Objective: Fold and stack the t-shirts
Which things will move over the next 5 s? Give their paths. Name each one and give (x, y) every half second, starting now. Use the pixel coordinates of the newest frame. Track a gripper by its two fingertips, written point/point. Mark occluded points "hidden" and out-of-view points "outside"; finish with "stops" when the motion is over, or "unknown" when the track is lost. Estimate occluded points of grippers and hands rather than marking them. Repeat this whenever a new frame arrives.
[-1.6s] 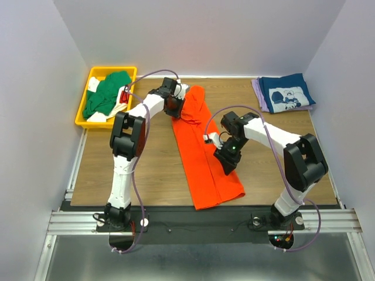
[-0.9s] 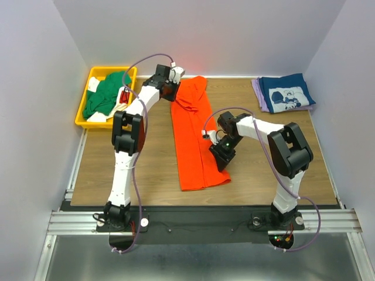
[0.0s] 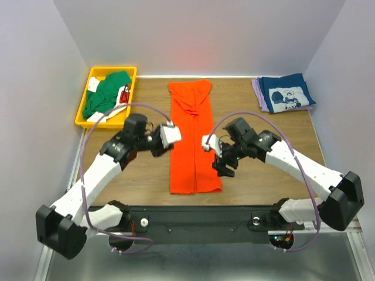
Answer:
orange t-shirt: (193, 137) (193, 137) (193, 137) (193, 137) (193, 136) (193, 131) (193, 124) (192, 119) (191, 117) stops
robot's left gripper: (171, 139)/(173, 147) (182, 191)/(179, 200) (179, 189)/(176, 197) (179, 193)/(179, 194) (178, 193)/(178, 193) (176, 180)/(176, 180) (176, 150)/(176, 150) (174, 125)/(174, 125) (173, 118)/(173, 118) (164, 101)/(166, 107) (167, 129)/(170, 134)
robot's right gripper: (217, 175)/(218, 160) (220, 195)/(217, 182) (215, 190)/(214, 186) (218, 186)/(218, 186) (218, 186)/(218, 186) (216, 177)/(216, 177) (217, 151)/(217, 151) (213, 130)/(213, 130) (210, 120)/(210, 120) (215, 111)/(217, 104) (210, 125)/(212, 121)

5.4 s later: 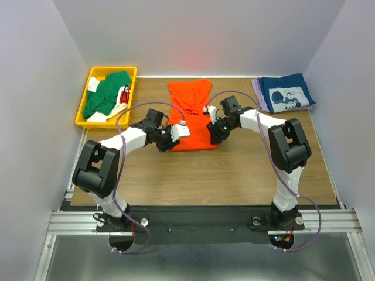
orange t-shirt: (191, 116) (194, 118) (193, 118) (193, 118) (194, 122) (194, 142) (194, 149) (192, 145) (190, 142) (195, 164) (196, 169)
robot's left gripper: (171, 141)/(173, 148) (172, 142)/(173, 150) (175, 145)/(174, 153) (175, 150)/(175, 155) (177, 157)/(177, 157) (177, 170)/(177, 170) (170, 165)/(170, 165) (170, 126)/(170, 126) (167, 128)/(167, 128) (172, 152)/(172, 152) (180, 137)/(181, 145)
robot's right gripper: (211, 144)/(213, 141) (219, 148)/(222, 142) (219, 157)/(220, 148) (216, 151)/(216, 151) (219, 153)/(219, 153) (225, 165)/(225, 165) (223, 154)/(223, 154) (218, 127)/(218, 127) (211, 128)/(211, 128) (218, 152)/(219, 148) (208, 133)/(210, 130)

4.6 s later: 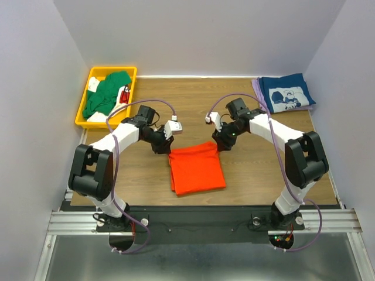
orange t-shirt: (196, 169) (196, 169) (196, 169) (196, 169) (196, 166) (195, 161) (195, 157) (195, 152) (196, 145) stops
robot's left gripper: (170, 150)/(171, 153) (185, 139)/(186, 147) (191, 149)/(192, 154) (195, 151)/(195, 151) (196, 145)/(196, 145) (191, 129)/(192, 132) (186, 130)/(188, 131) (182, 137)/(183, 137) (177, 130)/(178, 130) (181, 147)/(182, 147) (192, 157)/(193, 157)
robot's right gripper: (218, 150)/(220, 144) (206, 138)/(208, 135) (203, 144)/(204, 144) (200, 147)/(200, 147) (200, 149)/(200, 149) (212, 124)/(216, 122) (208, 133)/(209, 133) (204, 137)/(205, 137) (209, 127)/(210, 128) (206, 154)/(207, 155) (205, 153)/(206, 153)

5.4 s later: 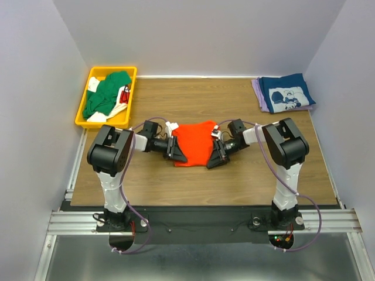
orange t-shirt: (194, 144) (193, 142) (193, 142) (193, 142) (196, 142) (198, 142) (201, 143) (201, 143) (216, 128) (245, 106) (259, 89)
robot's left gripper: (185, 160)/(187, 160) (190, 135)/(194, 141) (206, 156)/(206, 164) (208, 158)/(207, 165) (209, 162)/(209, 162) (221, 154)/(221, 154) (225, 149)/(225, 149) (227, 149)/(227, 149) (200, 123)/(207, 135) (181, 120)/(192, 134) (179, 124)/(190, 138)
robot's right gripper: (207, 167)/(208, 168) (217, 145)/(220, 145) (228, 144)/(234, 149) (226, 143)/(233, 149) (225, 144)/(233, 153) (221, 136)/(227, 149) (217, 133)/(220, 143) (215, 136)/(216, 138) (222, 120)/(222, 120) (253, 95)/(253, 95) (266, 78)/(266, 78)

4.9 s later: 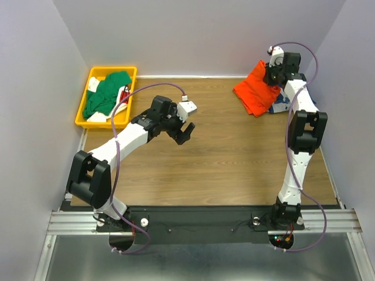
orange t-shirt: (257, 90) (267, 88) (275, 82) (278, 83) (282, 89) (284, 91) stops
robot's left gripper: (179, 125)/(190, 138) (179, 125)/(190, 138) (179, 125)/(190, 138) (179, 125)/(190, 138) (179, 126)/(190, 139) (179, 127)/(190, 140) (176, 125)/(187, 137) (173, 118)/(185, 130) (171, 118)/(183, 129) (171, 119)/(183, 130) (156, 110)/(170, 118)
robot's right gripper: (265, 79)/(265, 79) (276, 78)/(276, 78) (284, 71)/(284, 71) (289, 73)/(289, 73) (294, 82)/(294, 82) (295, 85)/(295, 85) (298, 79)/(312, 76) (303, 64)/(310, 63) (297, 81)/(297, 81) (305, 78)/(306, 78) (297, 68)/(317, 68)

